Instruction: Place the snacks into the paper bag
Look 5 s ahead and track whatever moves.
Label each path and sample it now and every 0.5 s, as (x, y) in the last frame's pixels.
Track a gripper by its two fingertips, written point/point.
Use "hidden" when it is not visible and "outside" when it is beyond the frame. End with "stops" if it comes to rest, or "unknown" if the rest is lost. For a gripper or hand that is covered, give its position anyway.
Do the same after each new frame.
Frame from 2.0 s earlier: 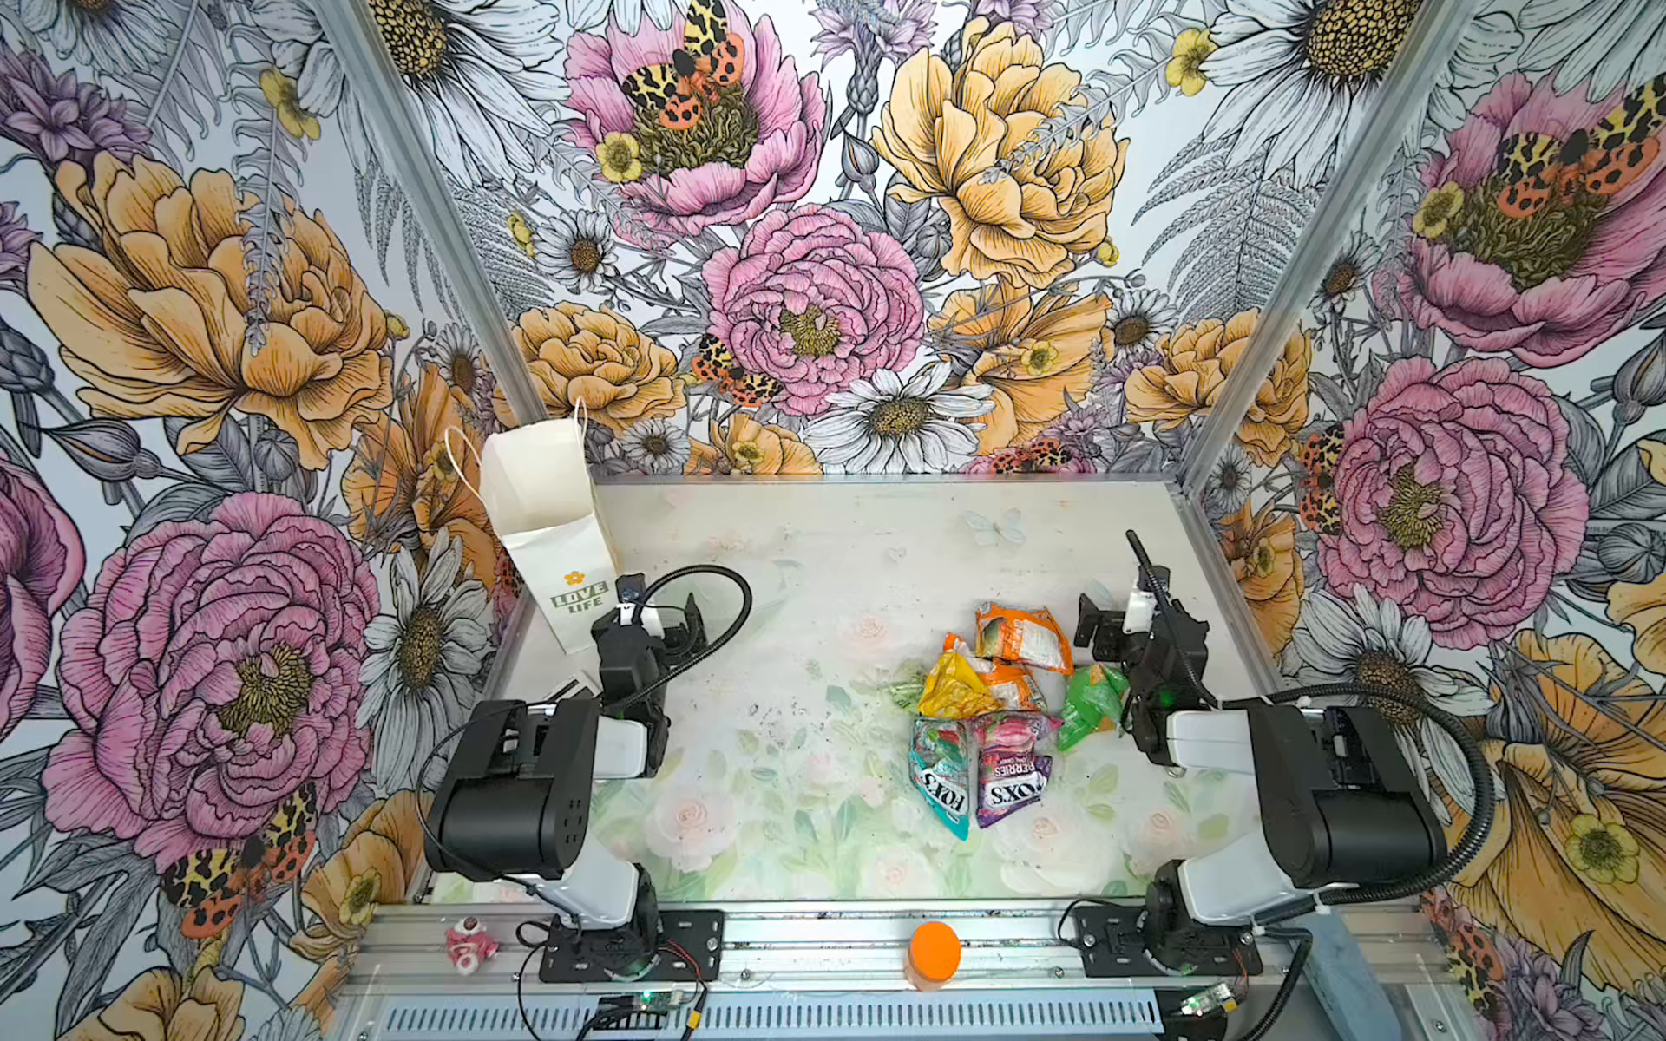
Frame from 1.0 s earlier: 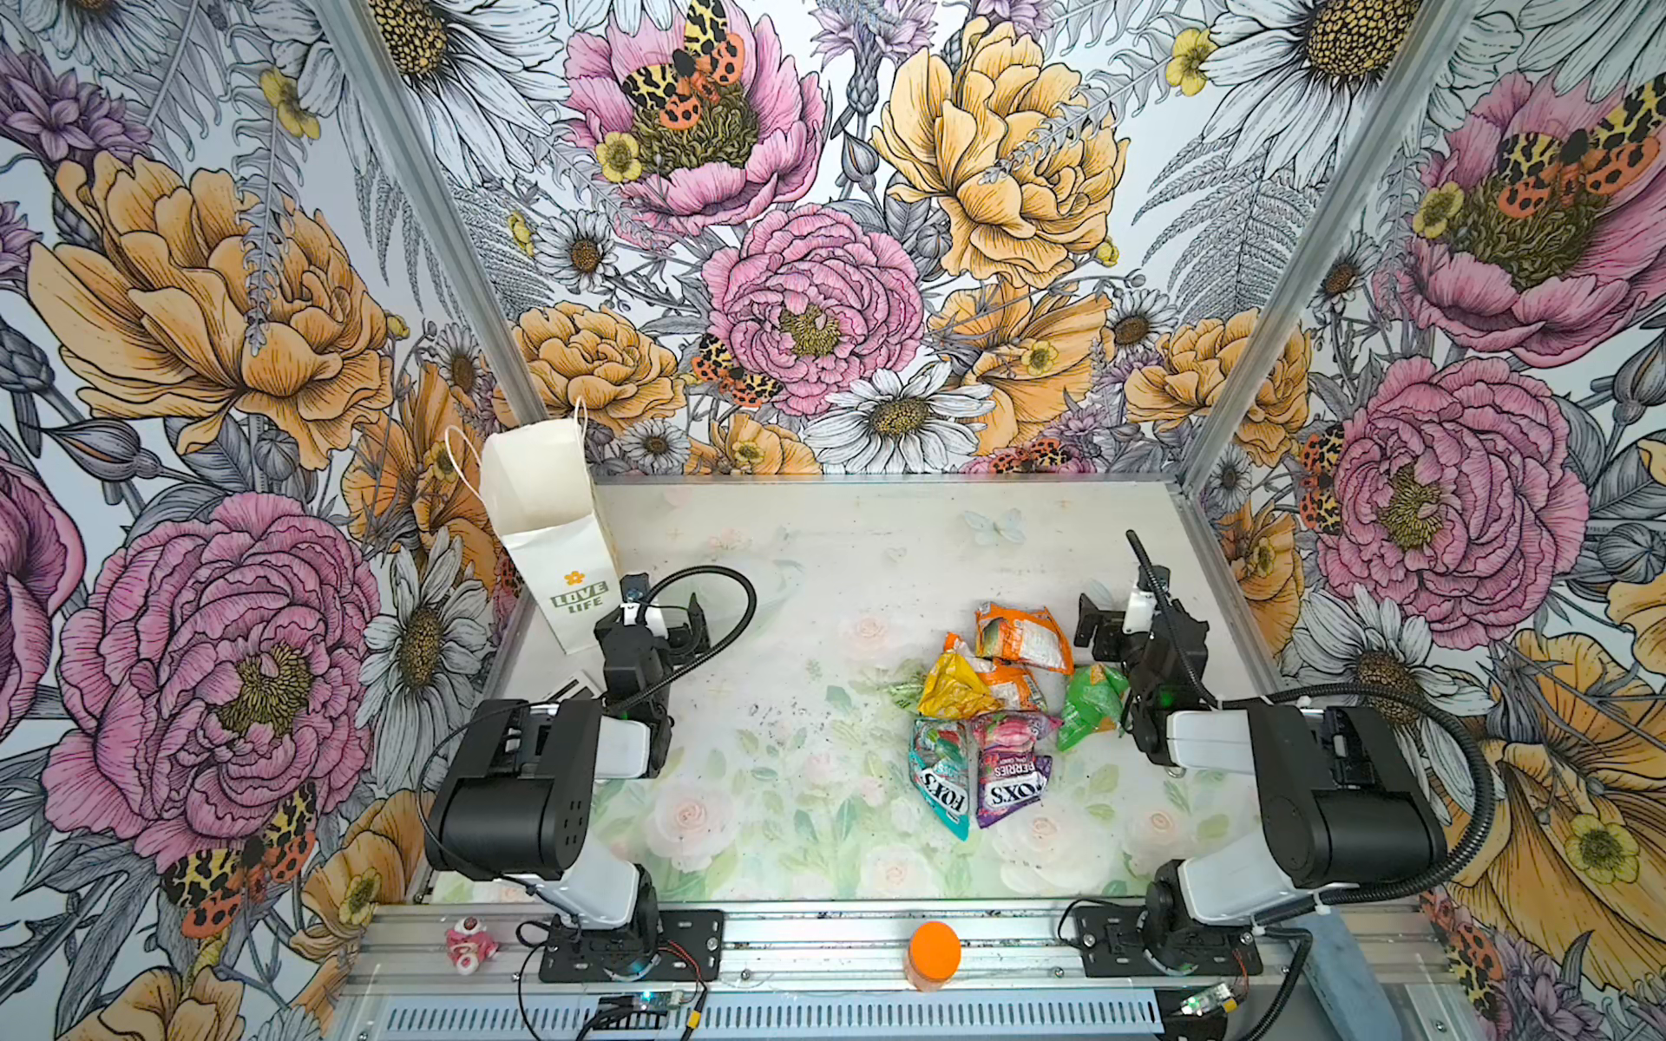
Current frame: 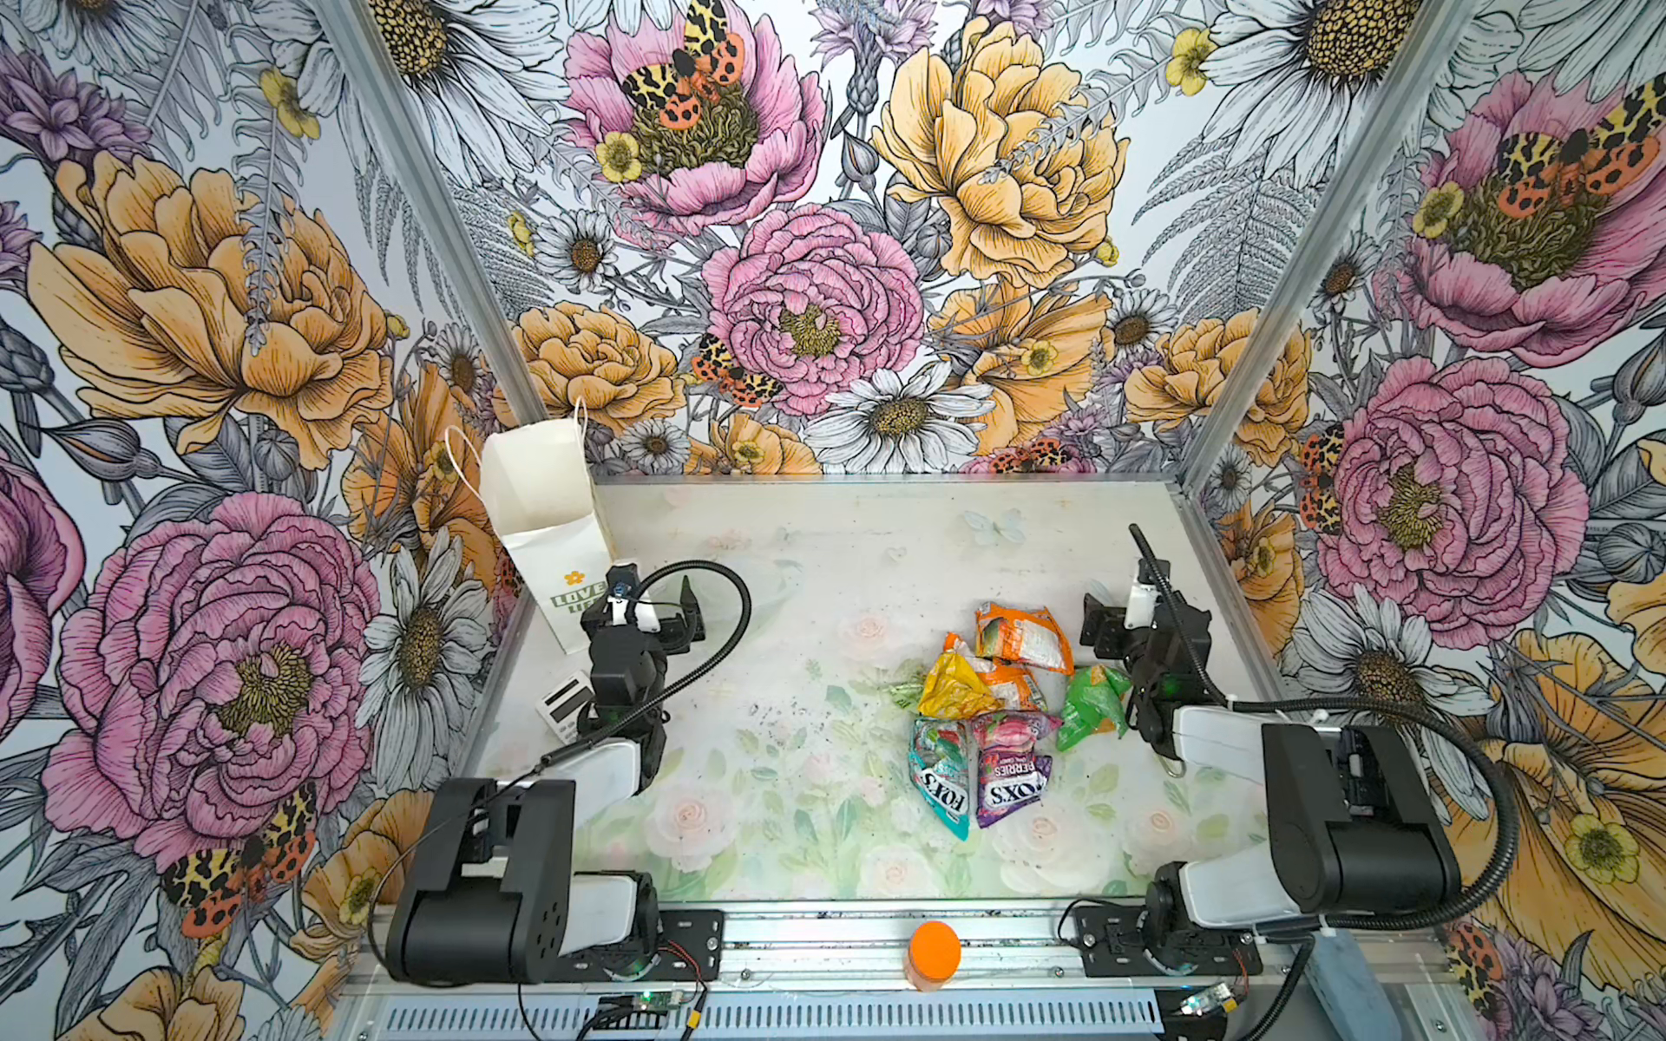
robot's left gripper: (618, 589)/(687, 581) (580, 538)/(658, 520) (445, 501)/(524, 450) (407, 524)/(481, 473) (432, 530)/(502, 486) (432, 536)/(500, 491) (449, 532)/(501, 495) (457, 536)/(502, 503) (470, 534)/(502, 510) (487, 523)/(494, 518) (503, 516)/(504, 516)
robot's right gripper: (1086, 598)/(1143, 601) (1053, 548)/(1107, 547) (1011, 564)/(1066, 558) (998, 546)/(1054, 541) (968, 547)/(1024, 541) (951, 550)/(1006, 541) (946, 555)/(1001, 543) stops

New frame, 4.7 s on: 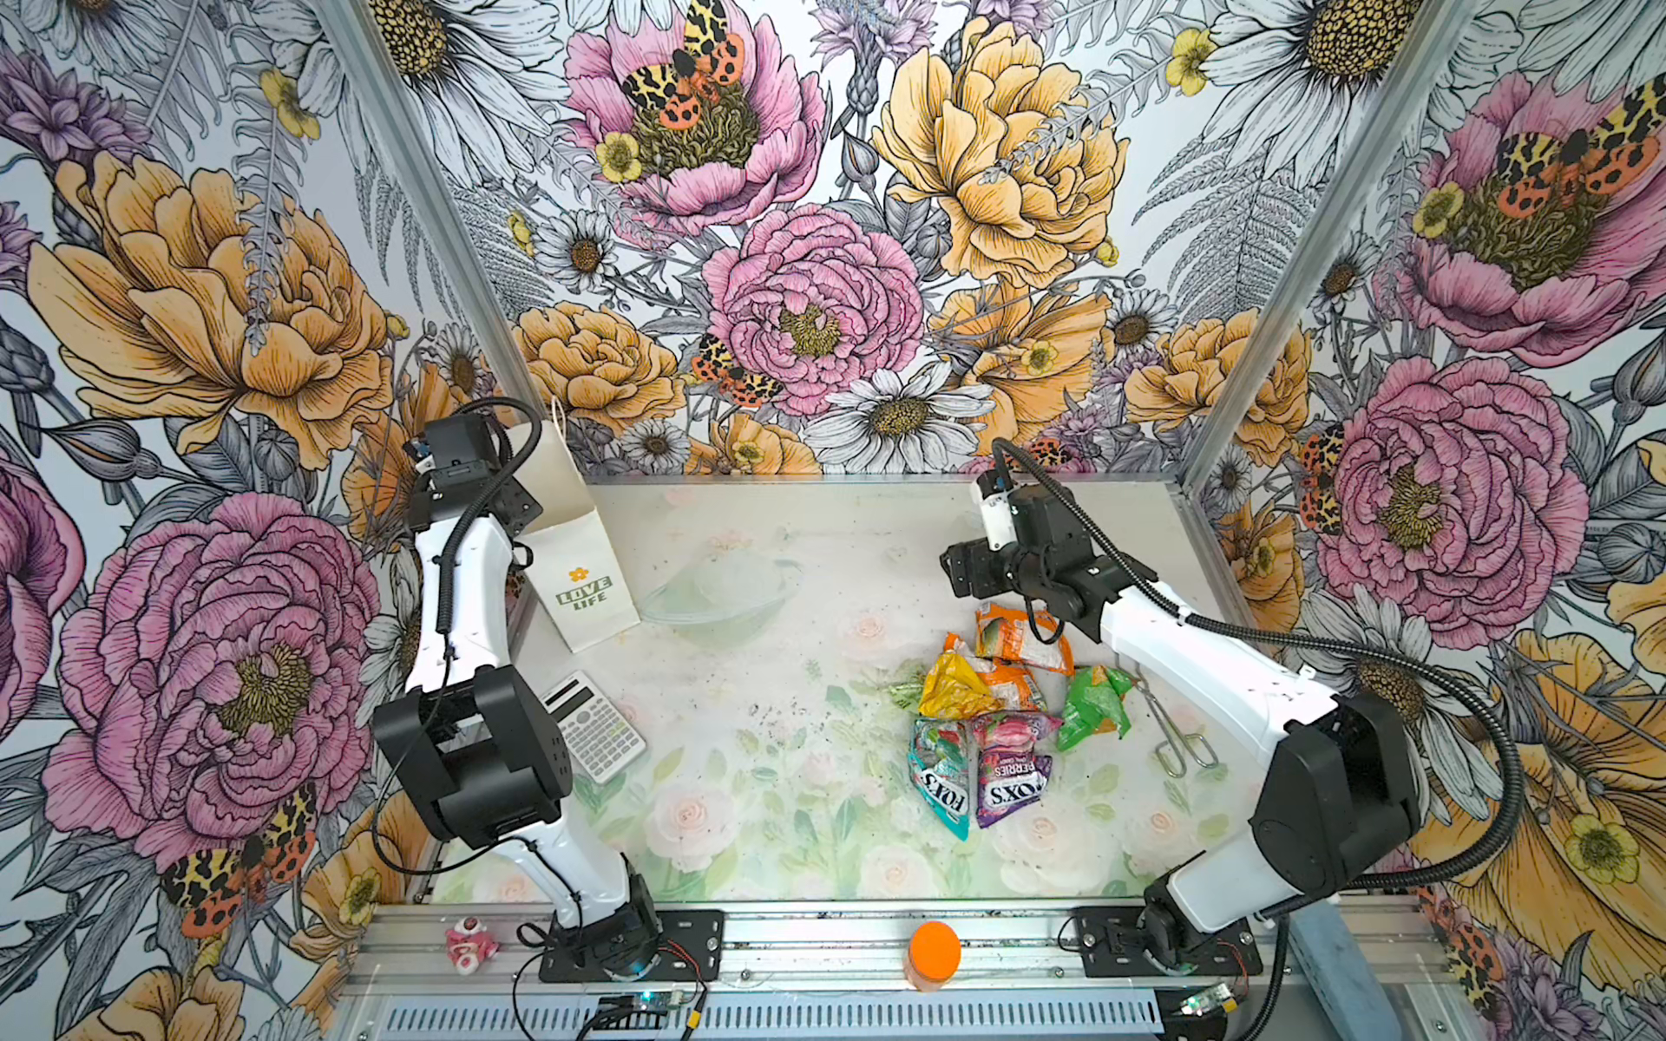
white paper bag: (560, 528) (586, 507) (629, 485) (725, 485) (777, 514) (783, 540) (776, 559) (774, 565) stops
teal Fox's candy packet: (940, 773) (940, 773) (940, 773) (940, 773) (940, 773) (940, 773) (940, 773) (940, 773) (939, 771) (937, 768) (943, 737)
yellow snack packet: (955, 684) (955, 684) (955, 684) (955, 684) (955, 684) (955, 684) (955, 684) (952, 686) (943, 686) (934, 684) (916, 664)
robot's left gripper: (492, 521)/(493, 520) (508, 508)/(510, 507) (569, 474)/(570, 473) (668, 465)/(669, 465) (710, 503)/(711, 502) (731, 526)/(731, 526) (718, 546)/(720, 545) stops
robot's right gripper: (942, 560)/(994, 547) (942, 560)/(994, 547) (941, 561)/(995, 548) (946, 571)/(1003, 559) (952, 638)/(1010, 624) (940, 700)/(997, 678) (918, 729)/(985, 721) (913, 753)/(978, 750) (905, 762)/(962, 754) (918, 755)/(946, 749) (918, 748)/(942, 739)

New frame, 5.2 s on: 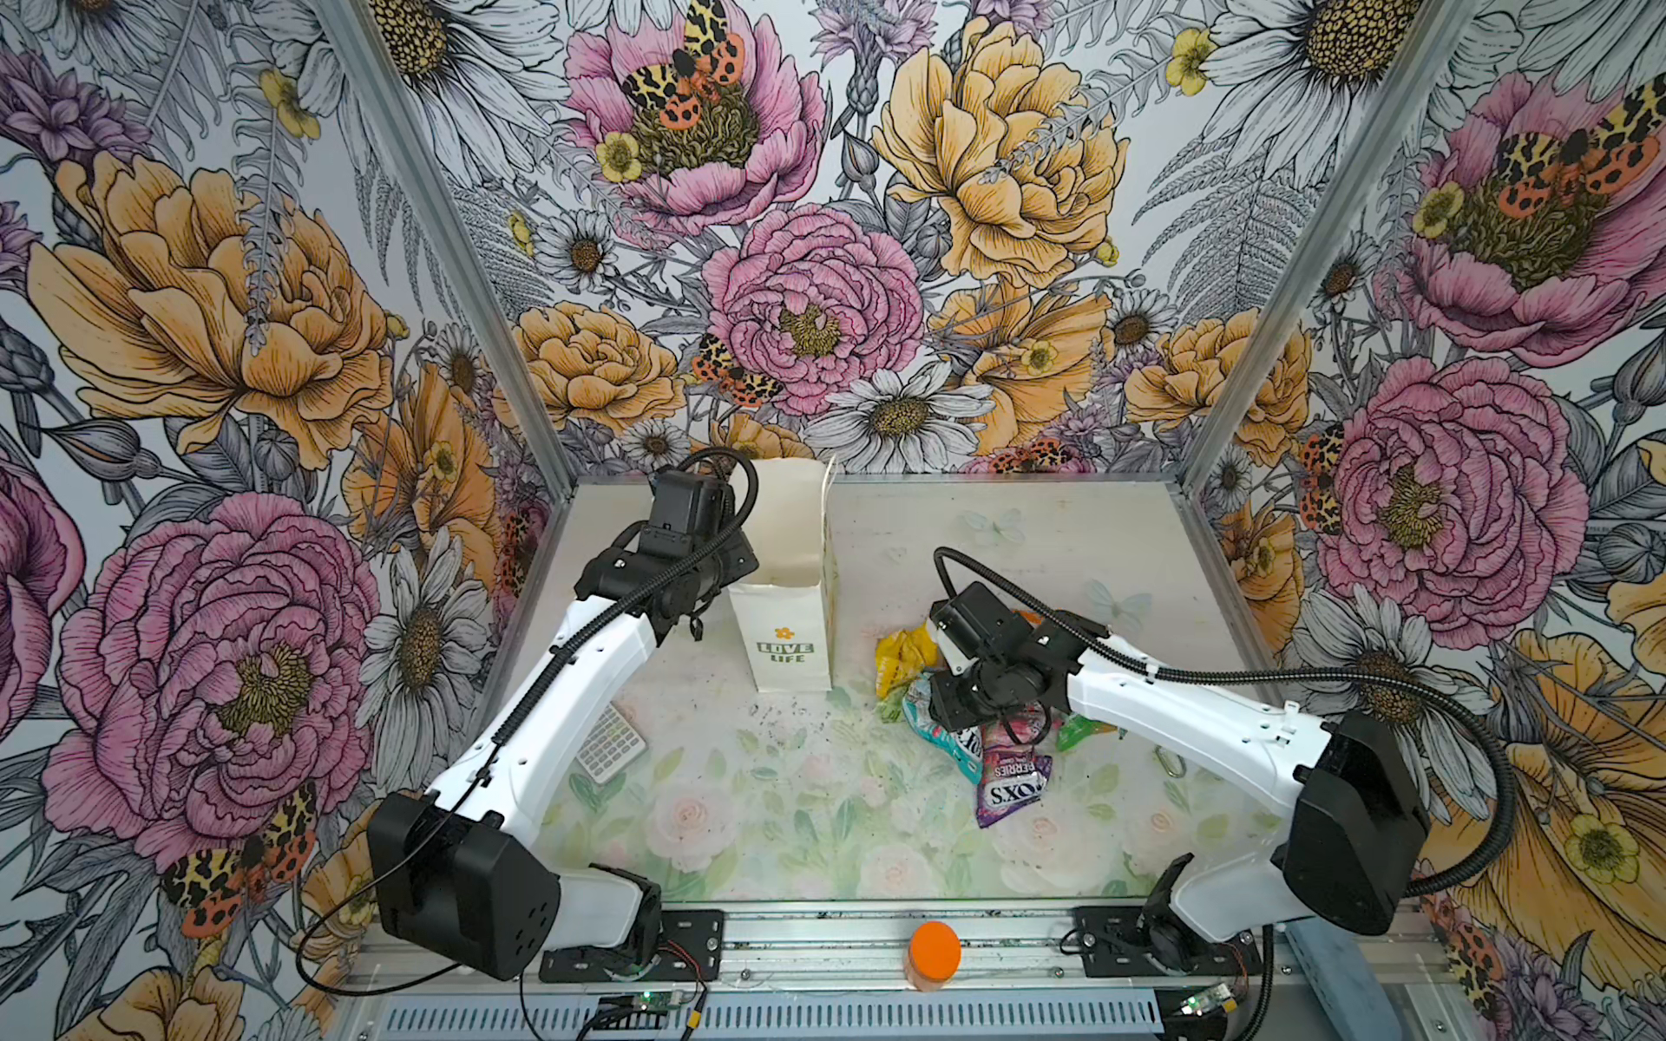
white paper bag: (778, 573) (779, 569) (782, 567) (789, 568) (802, 572) stops
teal Fox's candy packet: (945, 723) (943, 691) (918, 569) (868, 441) (802, 446) (802, 468) (810, 492) hidden hidden hidden hidden
robot's right gripper: (932, 715)/(955, 708) (934, 694)/(955, 688) (921, 558)/(942, 555) (855, 425)/(873, 425) (799, 435)/(818, 435) (803, 456)/(820, 456) (812, 479)/(828, 478) (814, 511)/(838, 509) (806, 502)/(843, 497) (808, 499)/(849, 490) (863, 522)/(916, 506)

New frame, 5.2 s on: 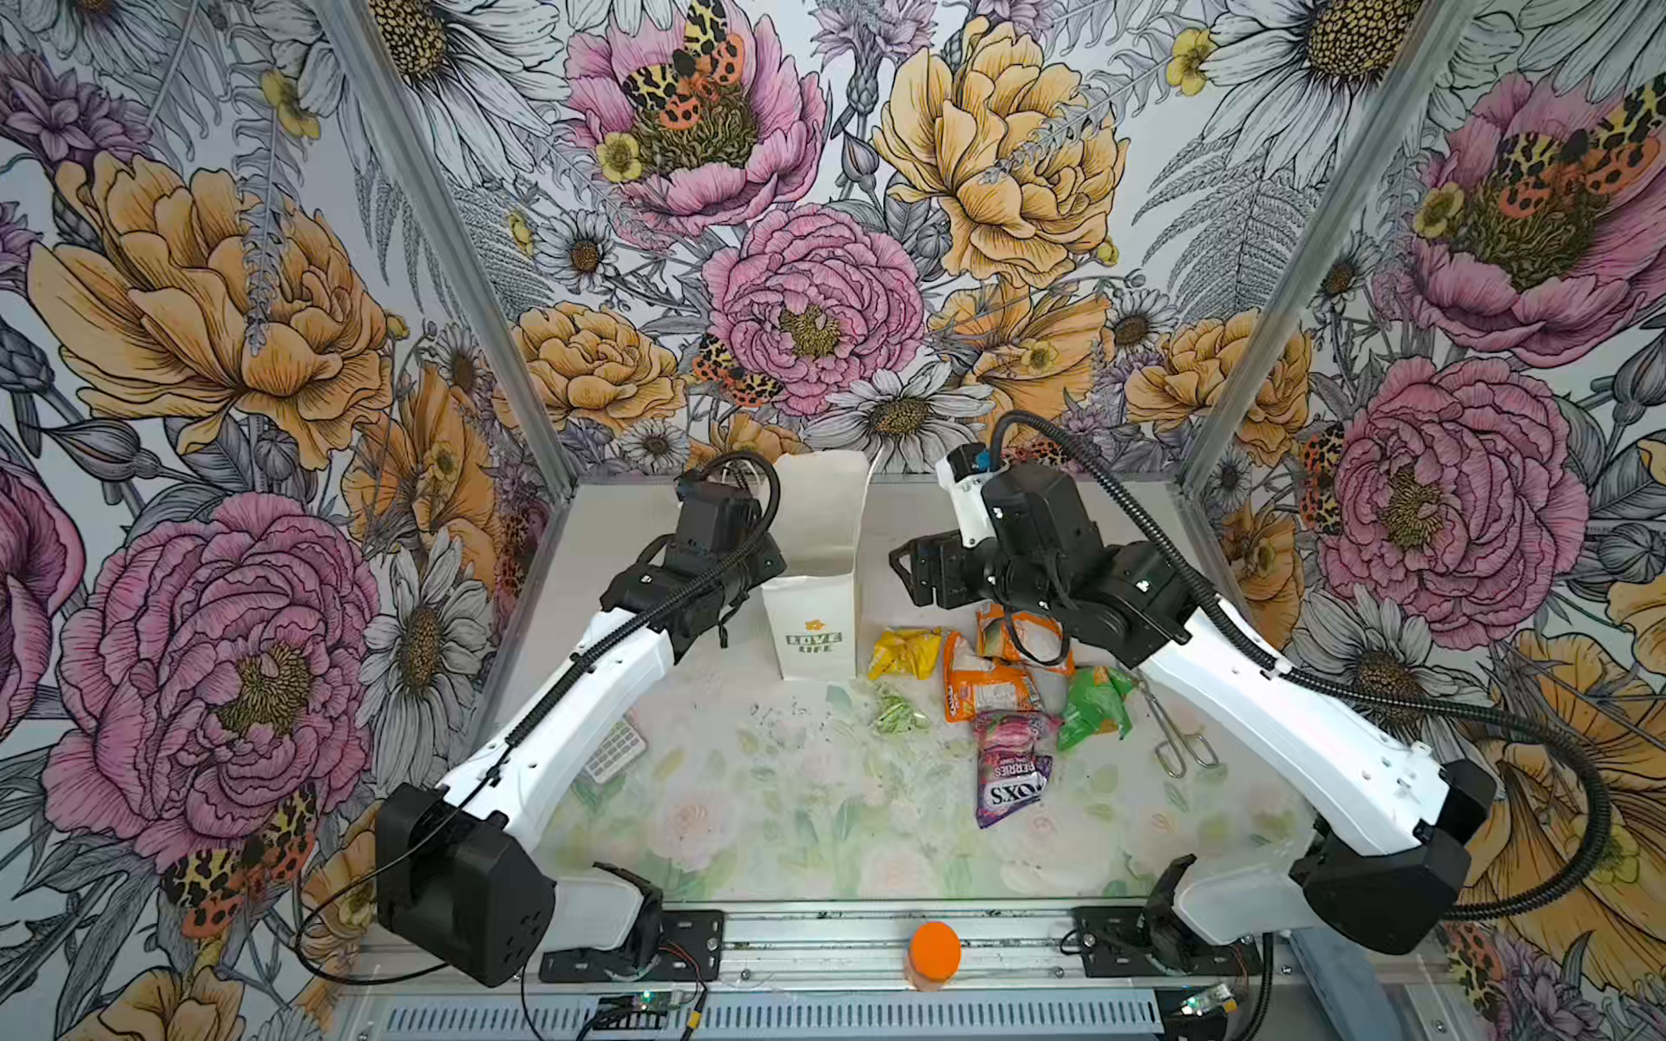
robot's right gripper: (893, 556)/(952, 543) (940, 645)/(1005, 642) (945, 657)/(1016, 658) (935, 662)/(1006, 660) (930, 660)/(1002, 657) (924, 662)/(996, 658) (924, 662)/(996, 658) (927, 660)/(999, 656) (960, 702)/(1034, 705) (986, 737)/(1061, 748) (980, 747)/(1053, 753)

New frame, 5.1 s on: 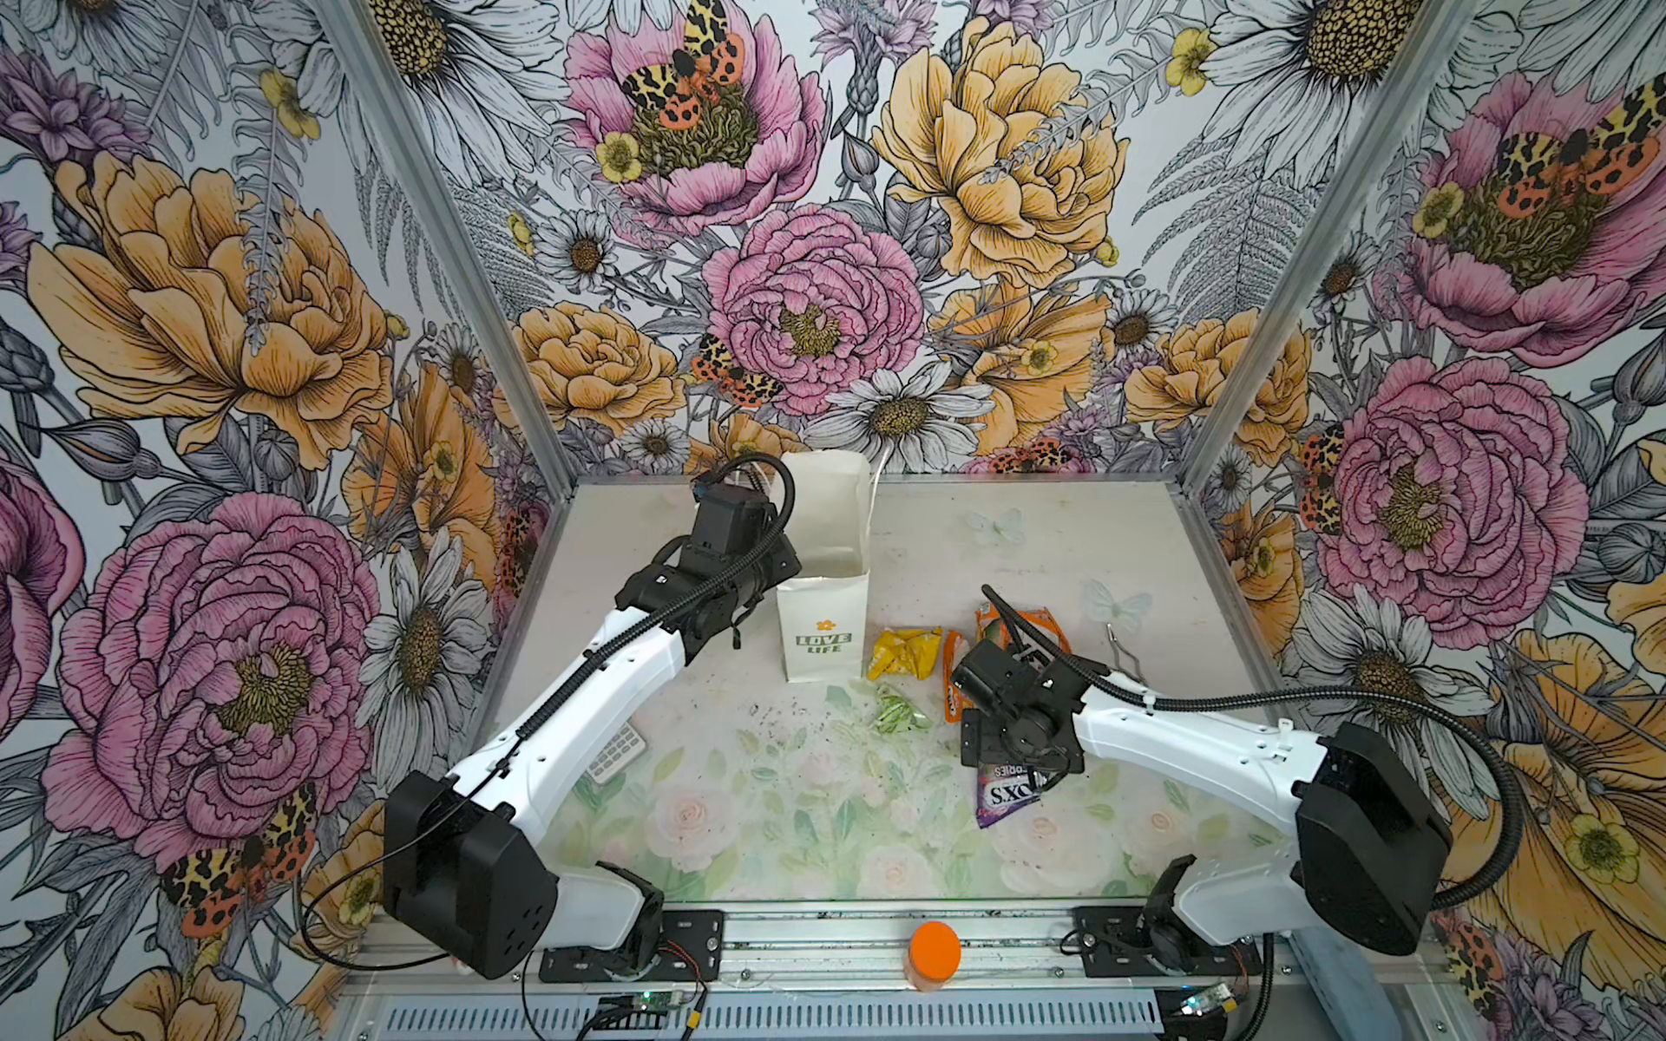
purple Fox's candy packet: (1013, 765) (1011, 765) (1010, 765) (1011, 766) (1013, 767) (1005, 737) (981, 634) (930, 507) (859, 441) (815, 472) (818, 500)
robot's right gripper: (975, 749)/(1048, 753) (974, 761)/(1041, 760) (986, 759)/(1029, 758) (998, 754)/(1024, 755) (1004, 758)/(1015, 758) (1000, 743)/(1009, 743) (992, 626)/(1001, 625) (936, 476)/(946, 474) (856, 425)/(866, 424) (819, 459)/(827, 457) (818, 489)/(827, 487)

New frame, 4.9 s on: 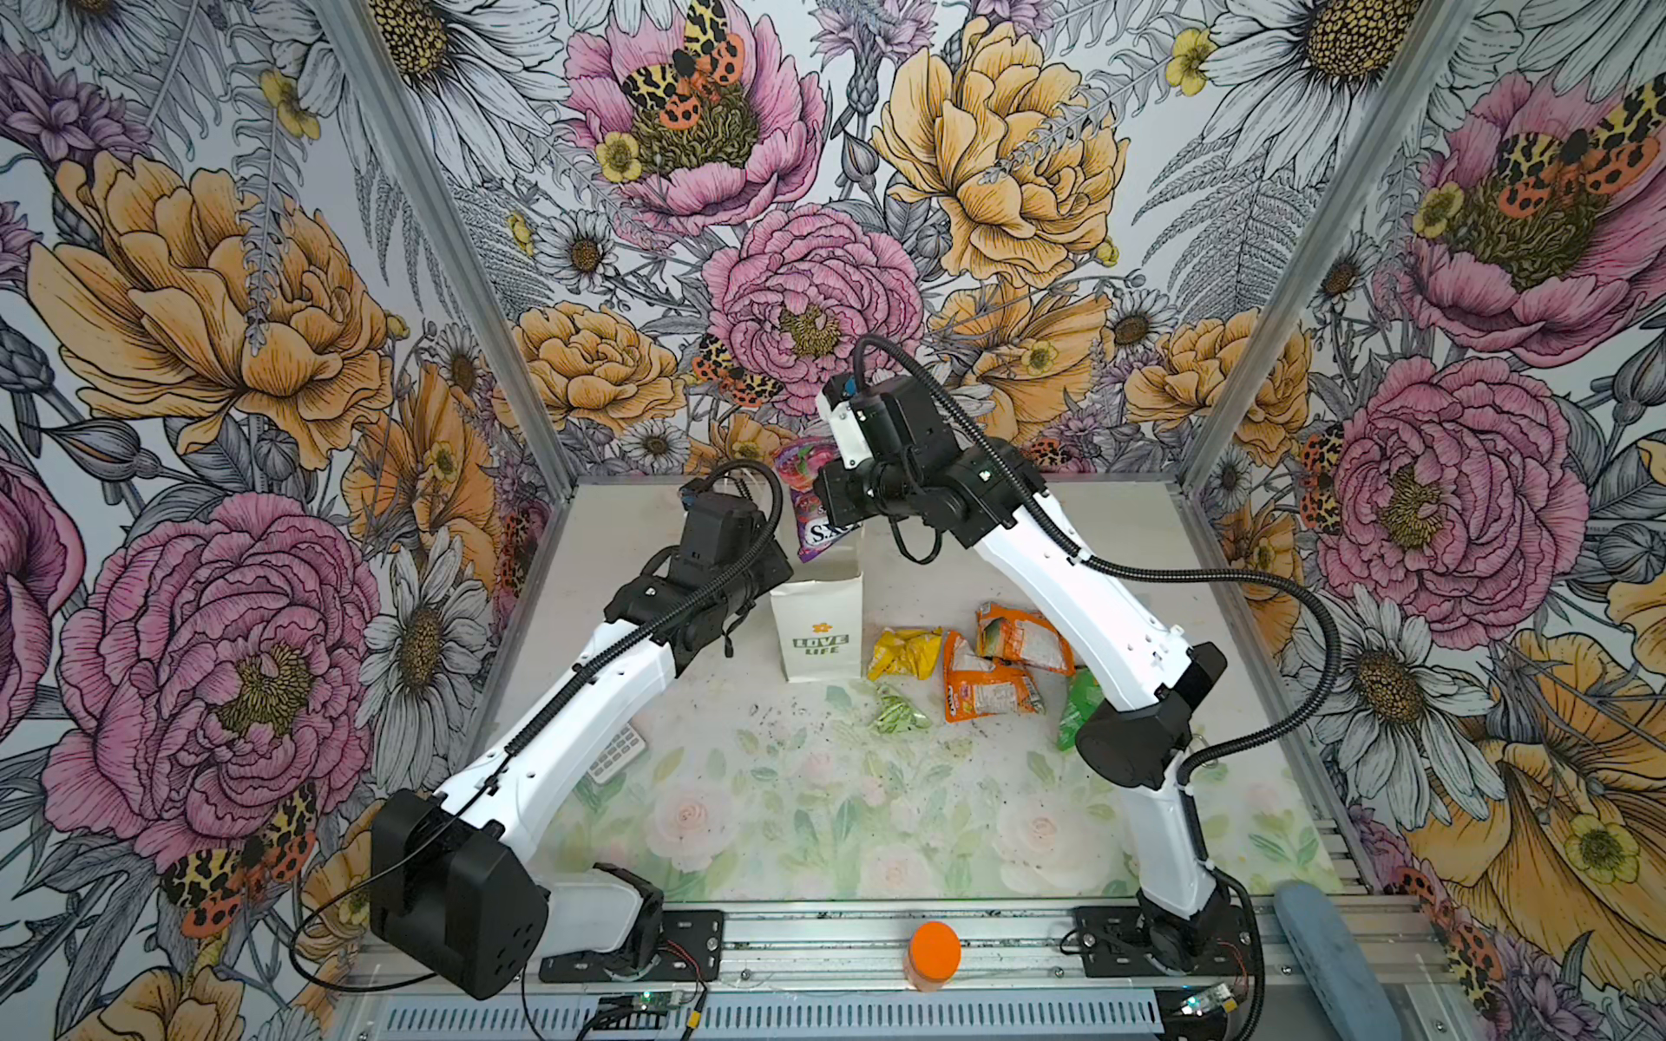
purple Fox's candy packet: (817, 497) (822, 514) (815, 534) (815, 537) (815, 541) hidden hidden hidden hidden hidden hidden
robot's right gripper: (818, 485)/(827, 483) (815, 510)/(824, 507) (802, 530)/(810, 527) (804, 538)/(813, 536) (802, 539)/(818, 537) (796, 530)/(825, 526) (818, 538)/(853, 530) (877, 575)/(924, 560) (936, 627)/(991, 614) (967, 654)/(1032, 648) (1004, 660)/(1074, 668)

